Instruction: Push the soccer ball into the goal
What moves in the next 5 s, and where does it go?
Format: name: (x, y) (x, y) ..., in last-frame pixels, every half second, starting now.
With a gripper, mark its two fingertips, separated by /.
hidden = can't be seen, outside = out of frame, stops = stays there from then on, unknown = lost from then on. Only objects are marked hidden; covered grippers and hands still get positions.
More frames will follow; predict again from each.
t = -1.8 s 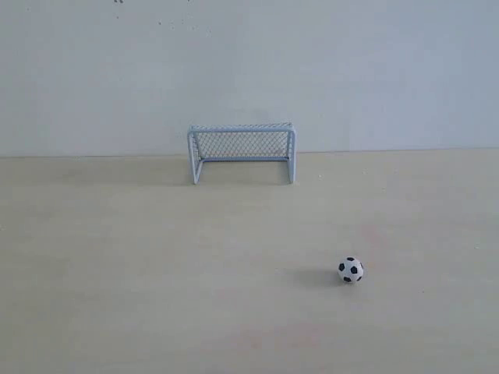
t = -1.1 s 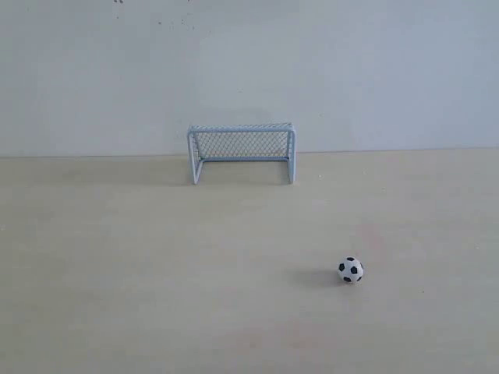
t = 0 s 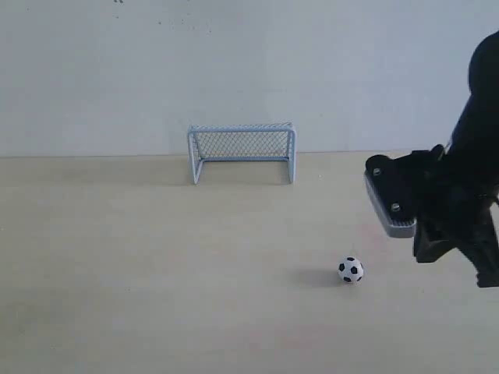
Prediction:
small black and white soccer ball: (351, 270) (351, 270) (351, 270) hidden (267, 190) (228, 162) (226, 165) (233, 169) (242, 173) (245, 176) (242, 179)
robot's right gripper: (423, 258)/(423, 258) (400, 279)/(399, 279) (376, 294)/(376, 294) (363, 283)/(362, 283) (309, 111)/(309, 111) (323, 192)/(323, 192) (329, 296)/(329, 296) (328, 296)/(328, 296) (326, 286)/(326, 286) (326, 213)/(326, 213) (436, 174)/(437, 174)

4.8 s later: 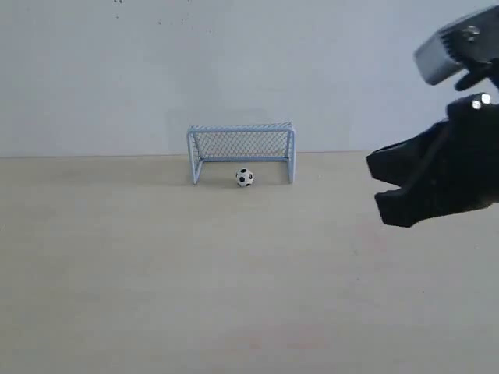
small black and white soccer ball: (245, 178) (236, 180) (227, 182) (216, 188) (203, 196) (184, 207) (162, 223) (141, 241) (107, 267) (84, 284) hidden
robot's right gripper: (370, 164)/(370, 163) outside outside outside outside outside outside outside outside stops

